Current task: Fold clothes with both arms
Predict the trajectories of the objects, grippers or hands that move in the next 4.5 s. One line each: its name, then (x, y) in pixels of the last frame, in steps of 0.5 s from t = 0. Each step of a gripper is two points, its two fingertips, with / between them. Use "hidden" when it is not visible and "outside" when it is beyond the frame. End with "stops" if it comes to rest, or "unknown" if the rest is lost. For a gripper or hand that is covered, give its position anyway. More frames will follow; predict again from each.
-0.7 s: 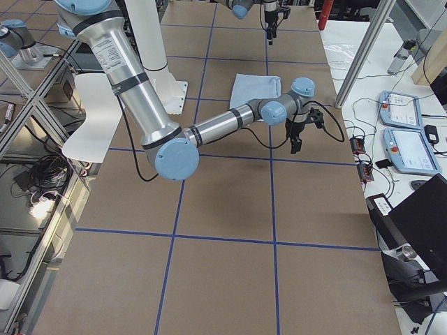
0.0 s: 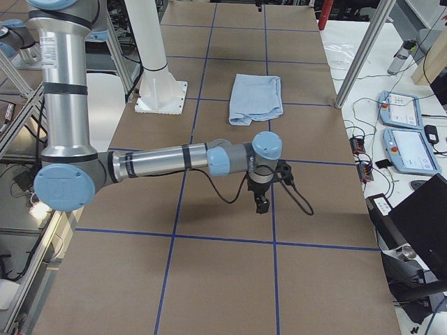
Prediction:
robot's left gripper: (265, 5)/(259, 12) outside/(247, 1) outside stops
robot's right gripper: (249, 192)/(257, 212) (225, 209)/(228, 233) stops

